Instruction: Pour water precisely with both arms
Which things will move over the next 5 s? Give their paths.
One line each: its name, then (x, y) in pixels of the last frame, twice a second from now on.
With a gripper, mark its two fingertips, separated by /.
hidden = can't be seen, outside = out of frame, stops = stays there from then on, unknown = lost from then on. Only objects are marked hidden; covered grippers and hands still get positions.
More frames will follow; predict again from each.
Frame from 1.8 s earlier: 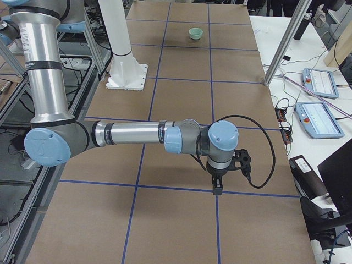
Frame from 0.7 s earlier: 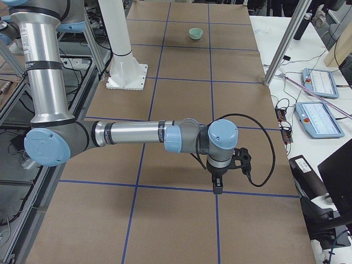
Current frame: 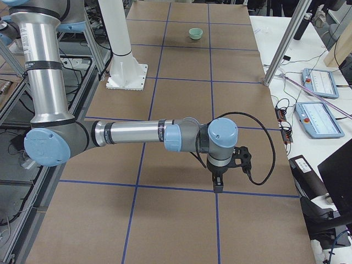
pale green bowl: (196, 34) (196, 34) (196, 34) (196, 34) (196, 34) (196, 34) (196, 34) (196, 34) (197, 34) (199, 34) (203, 34)
robot's left gripper: outside outside outside/(201, 1) (204, 4)/(202, 8) (203, 14)/(201, 17) (200, 22)/(199, 25) (198, 25)/(197, 29) (197, 28)/(196, 31) (196, 31)/(196, 32) (197, 30)/(197, 31) (203, 32)/(203, 32)

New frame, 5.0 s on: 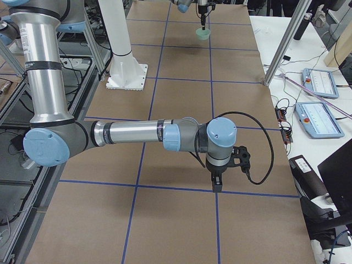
pale green bowl: (203, 34) (203, 44) (204, 55) (203, 64) (201, 72) (200, 78) stops
robot's left gripper: (203, 32)/(203, 32) (207, 42)/(207, 42) (203, 52)/(203, 52) (201, 65)/(201, 65) (198, 73)/(198, 73) (199, 67)/(200, 73) (199, 50)/(199, 56) (200, 29)/(198, 36) (205, 15)/(202, 21) (206, 10)/(202, 16) (210, 3)/(206, 8)
robot's right gripper: (213, 167)/(215, 188) (213, 167)/(215, 188) (213, 167)/(215, 188) (213, 167)/(215, 188) (213, 167)/(215, 188) (213, 166)/(216, 187) (215, 159)/(217, 179) (217, 137)/(216, 155) (214, 118)/(210, 133) (210, 109)/(203, 121) (203, 108)/(194, 117)

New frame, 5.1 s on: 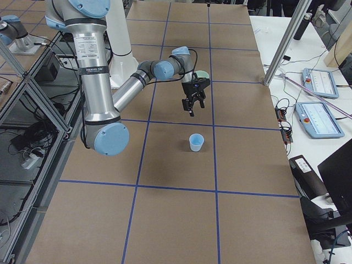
light blue cup: (196, 142) (196, 142) (196, 142) (196, 142) (197, 143) (197, 144) (200, 143) (208, 135) (216, 116) (221, 100) (216, 89)
robot's right gripper: (202, 109)/(193, 117) (201, 119)/(190, 125) (200, 130)/(189, 135) (200, 137)/(188, 142) (202, 142)/(189, 147) (203, 147)/(191, 151) (206, 147)/(196, 151) (213, 140)/(204, 145) (223, 118)/(216, 125) (225, 101)/(221, 110) (218, 88)/(218, 96)

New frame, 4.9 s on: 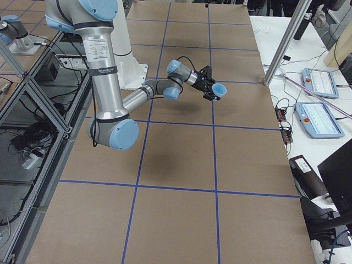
light blue cup: (218, 90) (209, 85) (200, 80) (193, 75) (194, 73) stops
robot's right gripper: (220, 91)/(220, 100) (207, 78)/(210, 86) (194, 76)/(200, 83) (192, 73)/(198, 80) (193, 72)/(199, 77) (192, 74)/(198, 79) stops

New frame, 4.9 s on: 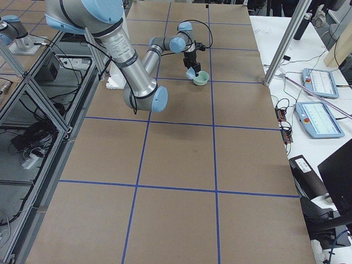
light blue cup: (192, 73) (192, 72) (192, 72) (198, 66) (203, 60) (210, 58) (216, 66) (218, 86) (216, 106) (210, 128) (205, 143)
robot's right gripper: (190, 74)/(197, 77) (190, 73)/(196, 76) (190, 73)/(197, 76) (192, 70)/(197, 74) (198, 62)/(201, 68) (209, 56)/(209, 64) (219, 65)/(217, 73) (225, 82)/(221, 90) (221, 109)/(216, 117) (215, 133)/(209, 141) (210, 146)/(204, 153)

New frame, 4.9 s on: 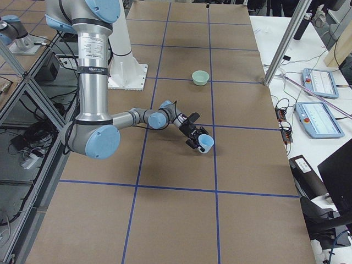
robot's left gripper: (207, 6)/(205, 9) (208, 6)/(206, 9) (208, 6)/(206, 9) (208, 6)/(206, 9) (208, 5)/(206, 9) (209, 5)/(207, 9) (209, 5)/(208, 8) (210, 8)/(210, 12) (208, 21)/(209, 25) (200, 37)/(201, 43) (197, 48)/(198, 55)
robot's right gripper: (211, 144)/(205, 151) (209, 146)/(202, 154) (209, 143)/(201, 153) (206, 136)/(198, 146) (201, 134)/(194, 145) (199, 121)/(192, 131) (201, 107)/(195, 118) (219, 102)/(214, 113) (235, 113)/(234, 126) (233, 142)/(239, 157) (215, 161)/(222, 180)

